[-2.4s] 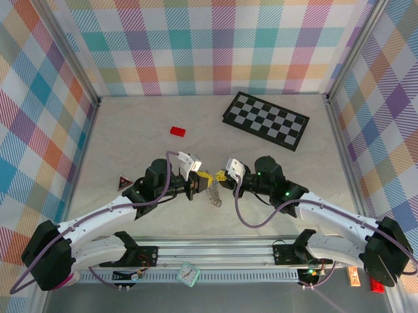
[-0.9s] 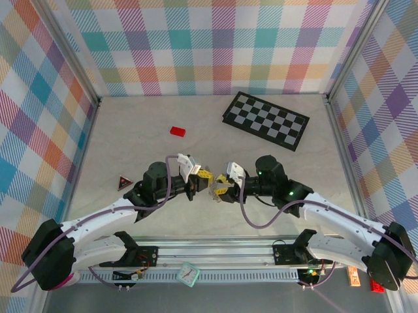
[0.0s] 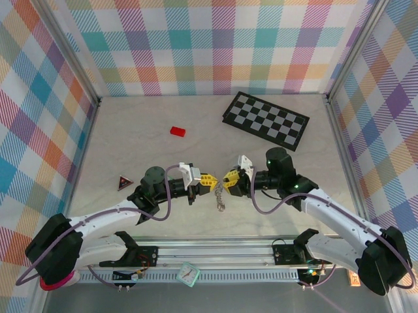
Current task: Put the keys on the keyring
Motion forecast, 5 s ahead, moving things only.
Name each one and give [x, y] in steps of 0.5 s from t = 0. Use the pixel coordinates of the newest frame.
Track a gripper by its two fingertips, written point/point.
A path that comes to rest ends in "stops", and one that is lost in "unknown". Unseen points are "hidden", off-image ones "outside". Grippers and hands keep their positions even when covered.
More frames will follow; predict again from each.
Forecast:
robot's left gripper: [216, 181]/[216, 181] [218, 181]/[218, 181] [219, 181]/[219, 181] [219, 182]/[219, 182] [218, 188]/[218, 188] [217, 188]/[217, 188] [215, 189]/[215, 189] [217, 187]/[217, 187] [216, 187]/[216, 187] [217, 185]/[217, 187] [216, 192]/[216, 192]
robot's right gripper: [223, 186]/[224, 180] [221, 185]/[221, 181] [220, 185]/[221, 182] [220, 185]/[220, 185] [220, 191]/[220, 191] [219, 193]/[219, 188] [223, 191]/[224, 186] [219, 188]/[220, 183] [218, 187]/[218, 187] stops

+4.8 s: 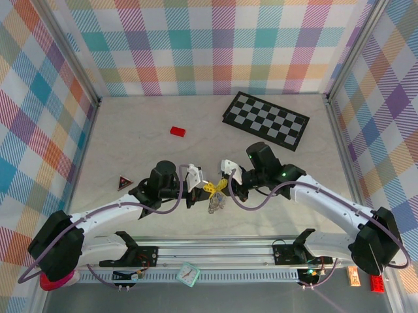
robot's right gripper: [217, 190]/[217, 190] [224, 195]/[226, 185] [222, 198]/[224, 189] [219, 195]/[219, 195] [219, 197]/[220, 190] [224, 193]/[225, 186] [221, 189]/[222, 183] [219, 190]/[219, 190] [218, 190]/[218, 190] [217, 193]/[217, 189] [223, 193]/[224, 186]

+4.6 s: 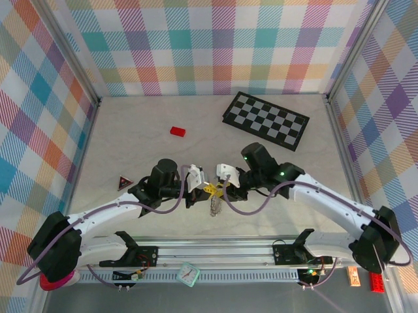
robot's right gripper: [218, 194]/[218, 187] [222, 191]/[223, 185] [219, 188]/[219, 188] [219, 188]/[219, 187] [218, 191]/[218, 191] [222, 193]/[222, 186] [219, 191]/[220, 186] [219, 191]/[219, 191] [219, 191]/[219, 191] [223, 192]/[225, 183] [229, 194]/[232, 185]

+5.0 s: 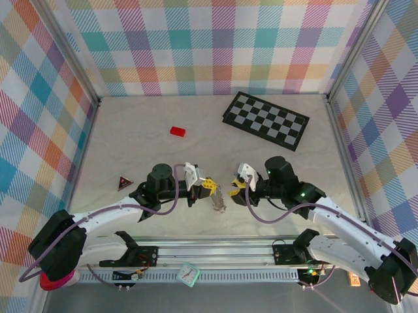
robot's right gripper: [229, 194]/[232, 185] [226, 193]/[229, 184] [223, 192]/[225, 184] [223, 188]/[223, 188] [221, 191]/[221, 188] [220, 191]/[222, 183] [220, 190]/[221, 183] [220, 189]/[222, 183] [219, 187]/[219, 187] [220, 188]/[220, 188] [222, 193]/[223, 183]

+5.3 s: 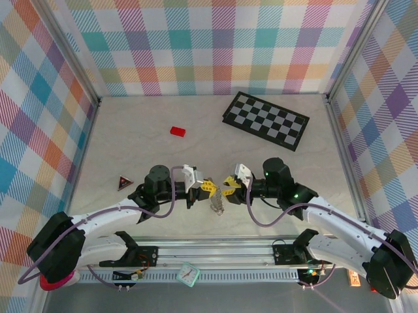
key with yellow tag: [212, 192] [213, 192] [213, 189] [213, 184] [211, 190] [211, 193] [210, 195] [211, 194] [211, 193] [212, 190] [212, 188]
robot's left gripper: [216, 189]/[216, 189] [218, 186]/[218, 186] [218, 180]/[219, 186] [217, 188]/[217, 188] [215, 191]/[215, 191] [216, 190]/[216, 190] [215, 191]/[215, 191] [215, 190]/[215, 190] [216, 189]/[216, 189] stops
robot's right gripper: [222, 193]/[224, 184] [219, 188]/[219, 185] [220, 188]/[220, 188] [218, 190]/[219, 188] [222, 195]/[223, 188] [220, 192]/[220, 190] [218, 191]/[218, 191] [221, 195]/[222, 188] [217, 191]/[218, 186] [219, 190]/[219, 190] [217, 190]/[217, 190]

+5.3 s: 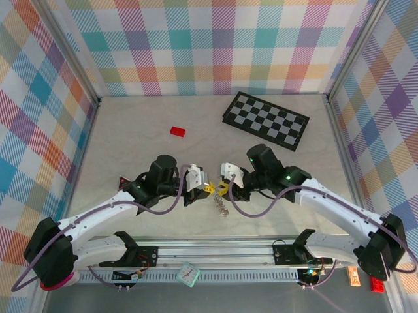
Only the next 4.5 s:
key with yellow tag: [212, 186] [211, 191] [211, 196] [211, 195] [211, 194] [212, 190] [213, 185] [212, 190] stops
robot's right gripper: [219, 193]/[220, 187] [220, 196]/[222, 189] [219, 194]/[219, 194] [219, 195]/[220, 191] [218, 194]/[218, 190] [218, 194]/[218, 194] [219, 192]/[219, 192] [222, 202]/[223, 193] [216, 197]/[217, 193] [220, 197]/[221, 191]

